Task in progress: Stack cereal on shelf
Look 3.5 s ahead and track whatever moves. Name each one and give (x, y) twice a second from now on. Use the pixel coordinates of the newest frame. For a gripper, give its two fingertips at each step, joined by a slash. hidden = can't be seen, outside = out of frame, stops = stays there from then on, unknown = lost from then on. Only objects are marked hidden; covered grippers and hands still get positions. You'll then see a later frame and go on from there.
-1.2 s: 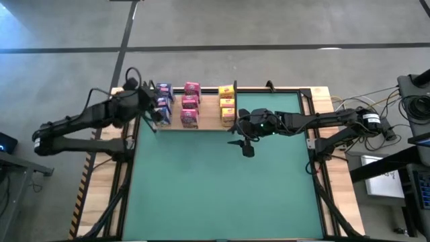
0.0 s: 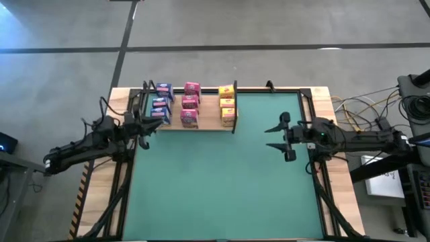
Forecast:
robot's right gripper: (265, 144)/(263, 133) (275, 142)/(275, 132) (275, 146)/(274, 136) (271, 151)/(270, 140) stops

